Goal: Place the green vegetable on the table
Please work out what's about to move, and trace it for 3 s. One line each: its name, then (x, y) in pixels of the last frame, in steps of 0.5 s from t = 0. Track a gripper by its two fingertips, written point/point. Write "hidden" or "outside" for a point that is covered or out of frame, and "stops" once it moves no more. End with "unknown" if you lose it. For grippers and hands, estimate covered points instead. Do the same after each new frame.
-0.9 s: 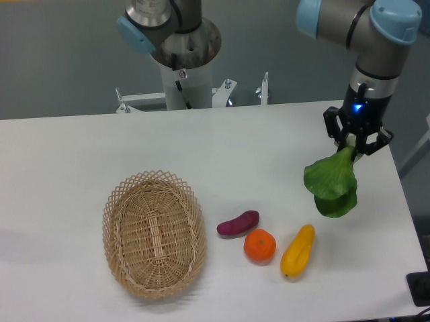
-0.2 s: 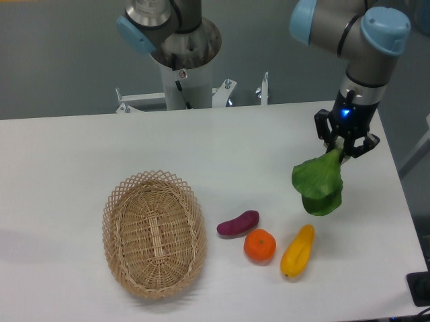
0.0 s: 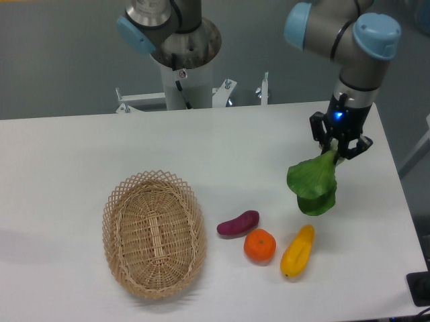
green leafy vegetable: (314, 180) (299, 176) (291, 174) (294, 178) stops
gripper: (335, 163)/(322, 156) (321, 163)/(311, 154) (312, 162)/(304, 153) (325, 165)/(302, 142) (353, 150)/(318, 135) (395, 136)/(354, 123) (412, 127)/(369, 113)

